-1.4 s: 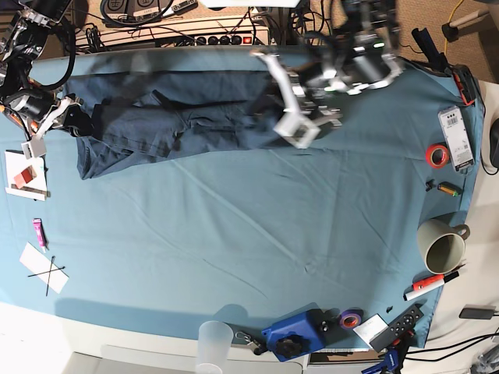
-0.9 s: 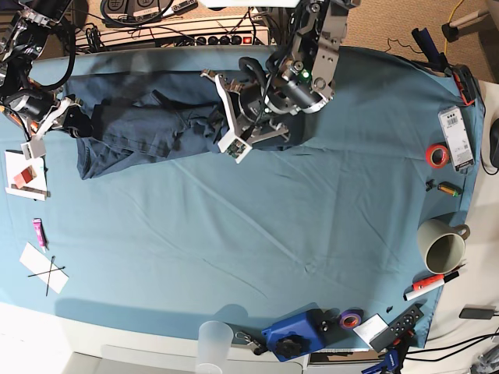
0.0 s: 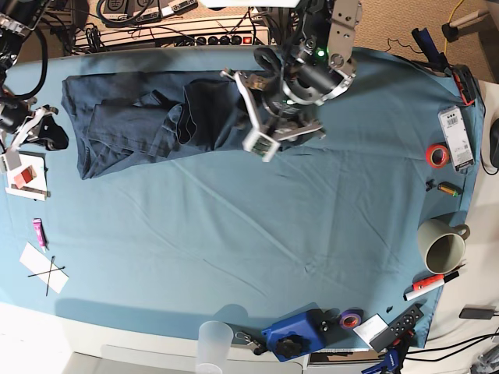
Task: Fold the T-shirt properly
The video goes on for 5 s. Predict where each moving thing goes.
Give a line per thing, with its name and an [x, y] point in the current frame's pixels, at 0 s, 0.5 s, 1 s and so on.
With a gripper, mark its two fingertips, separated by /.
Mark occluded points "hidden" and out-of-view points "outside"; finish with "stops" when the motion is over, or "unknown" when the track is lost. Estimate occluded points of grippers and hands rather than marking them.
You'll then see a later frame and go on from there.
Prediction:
dark blue T-shirt: [179, 118] [179, 118] [179, 118] [180, 118] [171, 122] [160, 127] [161, 125] [181, 118] [192, 118] stops
robot's left gripper: [252, 139]/[236, 129] [253, 127]/[236, 117] [252, 125]/[236, 115] [252, 127]/[235, 117] [253, 122]/[237, 113] [282, 116]/[273, 113] [333, 122]/[332, 122] [384, 129]/[383, 129] [382, 129]/[381, 129] [377, 128]/[376, 128] [375, 123]/[374, 123]
robot's right gripper: [69, 138]/[65, 139] [66, 137]/[51, 141] [73, 145]/[64, 142] [99, 135]/[91, 131] [97, 133]/[96, 132] [67, 160]/[65, 160] [97, 154]/[95, 154] [172, 132]/[171, 133] [210, 119]/[205, 125] [231, 145]/[225, 153] [160, 164]/[160, 164]

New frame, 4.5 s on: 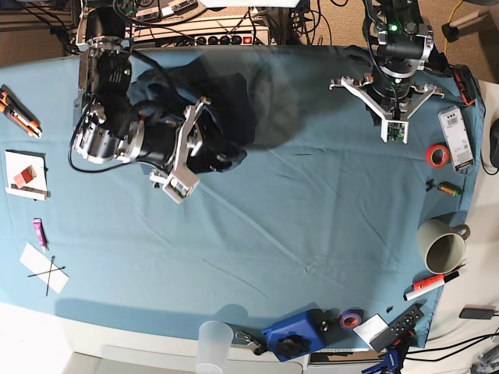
robot's left gripper: [377, 128]/[376, 128] [375, 123]/[374, 123] [375, 123]/[374, 123] [375, 123]/[374, 123] [373, 123]/[372, 123] [410, 119]/[409, 119] [413, 66]/[412, 66] [404, 15]/[403, 15] outside outside [357, 9]/[356, 9]
robot's right gripper: [231, 145]/[225, 153] [160, 164]/[160, 164] [193, 113]/[193, 114] [215, 102]/[214, 102] [180, 130]/[180, 131] [169, 145]/[169, 145] [158, 78]/[157, 79] outside outside outside [160, 16]/[160, 17]

